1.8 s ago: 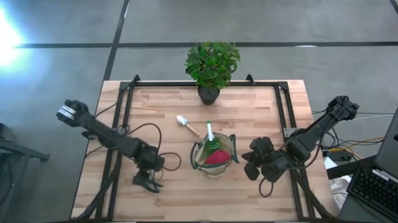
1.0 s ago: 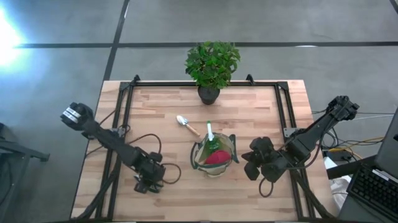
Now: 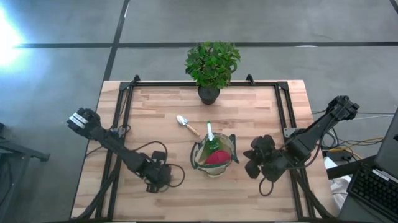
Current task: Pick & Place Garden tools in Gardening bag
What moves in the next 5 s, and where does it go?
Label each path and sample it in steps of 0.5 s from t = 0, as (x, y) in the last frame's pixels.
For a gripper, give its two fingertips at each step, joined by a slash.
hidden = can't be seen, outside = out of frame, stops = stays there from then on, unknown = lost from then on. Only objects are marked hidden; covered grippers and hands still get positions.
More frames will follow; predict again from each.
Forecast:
dark pruning shears: (155, 185) (171, 185) (185, 183) (191, 177) (208, 168) (205, 151) (203, 134) (201, 124) (200, 125) (199, 125) (205, 122)
robot's left gripper: (165, 175)/(165, 177) (184, 160)/(184, 162) (187, 183)/(186, 185) (196, 176)/(194, 177) (220, 156)/(219, 159) (205, 121)/(206, 122) (200, 116)/(201, 118) (199, 115)/(200, 116) (199, 117)/(200, 119) (199, 117)/(200, 119) (198, 115)/(204, 125)
robot's right gripper: (243, 154)/(243, 154) (254, 134)/(254, 134) (256, 129)/(256, 129) (256, 129)/(256, 129) (256, 132)/(256, 132) (240, 131)/(240, 131) (224, 132)/(227, 129) (210, 130)/(216, 125) (202, 123)/(207, 119) (201, 122)/(203, 120) (206, 118)/(208, 117)

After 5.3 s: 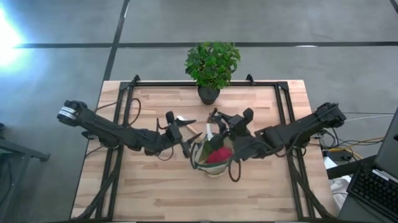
dark pruning shears: (213, 117) (212, 138) (211, 159) (210, 166) (211, 166) (213, 167) (213, 170) (213, 171) stops
robot's left gripper: (196, 119)/(202, 130) (182, 137)/(181, 147) (169, 133)/(167, 143) (168, 132)/(166, 142) (172, 134)/(170, 144) (175, 136)/(174, 146) stops
robot's right gripper: (215, 115)/(217, 113) (216, 139)/(216, 136) (220, 161)/(220, 158) (216, 168)/(216, 165) (216, 166)/(216, 164) (220, 164)/(219, 162) (220, 168)/(219, 166) (219, 169)/(218, 166) (214, 171)/(213, 169) (216, 171)/(215, 168) (218, 174)/(216, 163)

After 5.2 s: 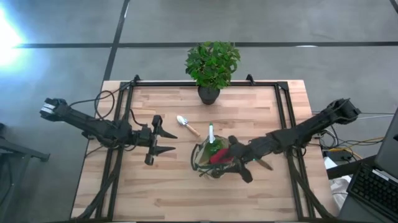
robot's left gripper: (177, 137)/(175, 147) (177, 130)/(178, 139) (175, 114)/(179, 118) (176, 116)/(181, 117) (177, 124)/(182, 124) (184, 125)/(189, 125) (182, 121)/(187, 120) (182, 121)/(188, 120) (186, 120)/(188, 120) (190, 118)/(190, 118) (193, 115)/(193, 115)
robot's right gripper: (221, 172)/(218, 161) (239, 161)/(236, 153) (238, 150)/(238, 143) stops

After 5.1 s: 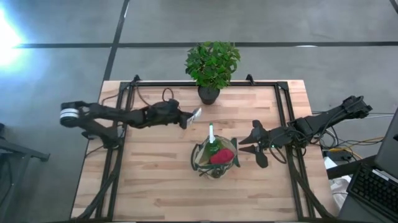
small trowel with wooden handle: (192, 120) (191, 129) (200, 144) (209, 161) (212, 173) (218, 169) (217, 166) stops
robot's left gripper: (193, 114)/(193, 114) (190, 119)/(190, 119) (198, 137)/(198, 137) (209, 160)/(209, 160) (216, 169)/(216, 169) (219, 163)/(219, 163) (216, 163)/(216, 163) stops
robot's right gripper: (239, 149)/(239, 145) (239, 149)/(239, 145) (239, 149)/(239, 145) (239, 147)/(239, 144) (239, 147)/(239, 144) (239, 147)/(239, 144) (238, 147)/(238, 145) (234, 171)/(233, 169) (224, 164)/(224, 162) (225, 162)/(225, 160) (226, 165)/(226, 158)

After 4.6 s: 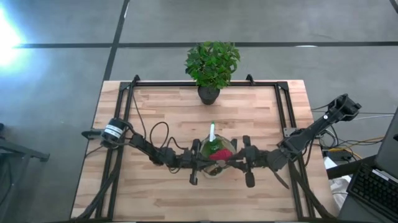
robot's left gripper: (216, 162)/(216, 162) (216, 163)/(216, 163) (216, 163)/(216, 163) (216, 163)/(216, 163) (217, 164)/(216, 170) (199, 151)/(197, 164) (186, 144)/(184, 156) (186, 145)/(184, 156) (186, 145)/(184, 156) (186, 145)/(184, 156) (175, 139)/(173, 151)
robot's right gripper: (225, 163)/(225, 160) (226, 165)/(226, 158) (219, 163)/(220, 158) (219, 161)/(219, 161) (219, 161)/(219, 161) (215, 162)/(215, 162) (210, 169)/(210, 169) (207, 174)/(207, 174) (207, 174)/(207, 174) (209, 177)/(208, 172) (225, 167)/(223, 160)

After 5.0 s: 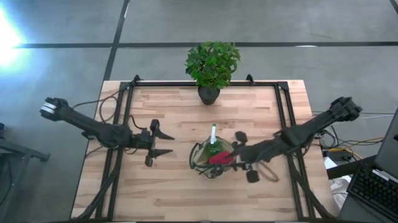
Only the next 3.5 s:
robot's left gripper: (175, 139)/(173, 151) (167, 134)/(167, 134) (165, 129)/(165, 129) (165, 127)/(165, 128) (160, 128)/(160, 129) (156, 124)/(157, 125) stops
robot's right gripper: (225, 167)/(223, 160) (241, 145)/(241, 145) (249, 137)/(249, 137) (248, 141)/(248, 141) (253, 136)/(253, 136) stops

